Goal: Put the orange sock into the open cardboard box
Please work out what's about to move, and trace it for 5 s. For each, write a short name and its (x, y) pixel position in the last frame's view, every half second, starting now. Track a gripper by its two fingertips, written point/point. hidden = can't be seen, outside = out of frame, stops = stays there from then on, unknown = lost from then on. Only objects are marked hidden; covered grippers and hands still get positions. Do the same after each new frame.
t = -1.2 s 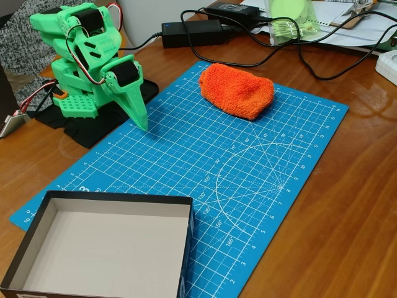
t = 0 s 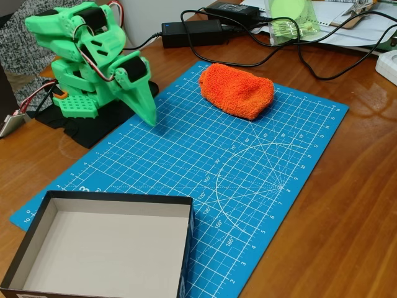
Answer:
orange sock: (236, 91) (236, 91) (236, 91) (236, 91) (236, 94) (239, 96) (200, 152) (127, 188) (98, 206) (96, 224) (100, 227)
gripper: (154, 124)/(154, 124) (176, 97)/(189, 85) (197, 85)/(218, 72) (219, 84)/(241, 72) (218, 102)/(238, 92) (229, 97)/(230, 97) (214, 156)/(215, 157) (137, 186)/(136, 187) (104, 216)/(103, 218) (101, 219)/(100, 220) (106, 226)/(105, 227)

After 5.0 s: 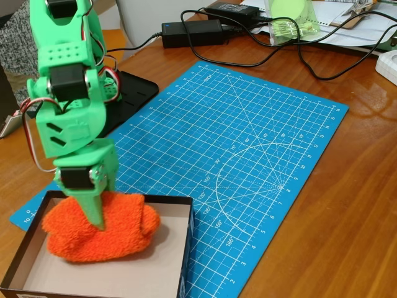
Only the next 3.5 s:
orange sock: (100, 227) (91, 237) (87, 247) stops
gripper: (106, 226)/(105, 227) (100, 233)/(91, 243) (90, 224)/(76, 239) (129, 131)/(129, 131) (174, 86)/(174, 86) (139, 120)/(139, 120) (147, 133)/(147, 133) (155, 123)/(155, 123)

